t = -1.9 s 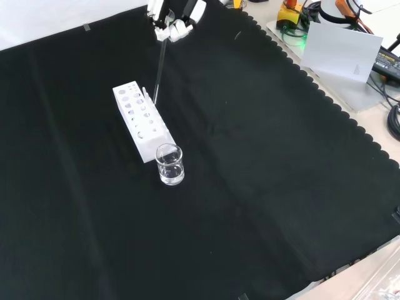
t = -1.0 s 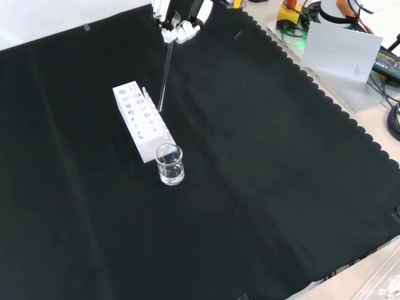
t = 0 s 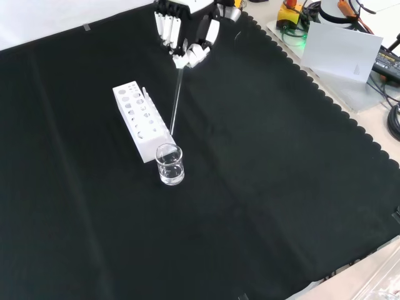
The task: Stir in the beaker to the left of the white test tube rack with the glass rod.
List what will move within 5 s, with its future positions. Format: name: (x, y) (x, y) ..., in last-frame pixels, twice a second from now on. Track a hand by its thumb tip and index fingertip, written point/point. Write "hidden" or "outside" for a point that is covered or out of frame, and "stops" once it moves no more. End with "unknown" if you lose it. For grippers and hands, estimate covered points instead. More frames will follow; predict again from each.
glass stirring rod: (178, 88) (178, 95) (178, 104) (175, 114) (171, 124) (170, 128) (173, 133) (177, 139) (170, 139) (166, 131) (176, 128)
five-fingered robot hand: (189, 63)/(180, 64) (189, 72)/(180, 74) (189, 81)/(180, 84) (185, 91)/(177, 94) (181, 101)/(173, 104) (179, 105)/(172, 108) (182, 111)/(175, 114) (187, 118)/(180, 121) (179, 118)/(172, 122) (174, 109)/(167, 113) (185, 104)/(178, 108)

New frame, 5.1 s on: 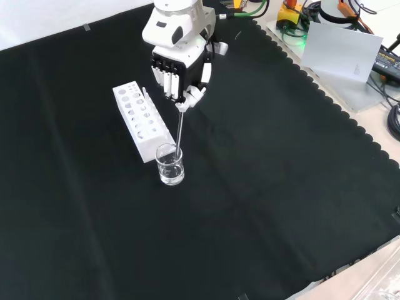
glass stirring rod: (179, 128) (176, 134) (166, 131) (169, 123) (173, 130) (170, 138) (171, 134) (172, 130) (180, 137) (177, 141) (174, 137)
five-fingered robot hand: (189, 104)/(182, 108) (185, 112)/(178, 116) (175, 108)/(168, 112) (177, 100)/(170, 104) (182, 108)/(175, 111) (178, 117)/(171, 121) (179, 112)/(172, 116) (180, 107)/(173, 111) (191, 115)/(184, 119) (186, 120)/(179, 124) (182, 115)/(175, 119)

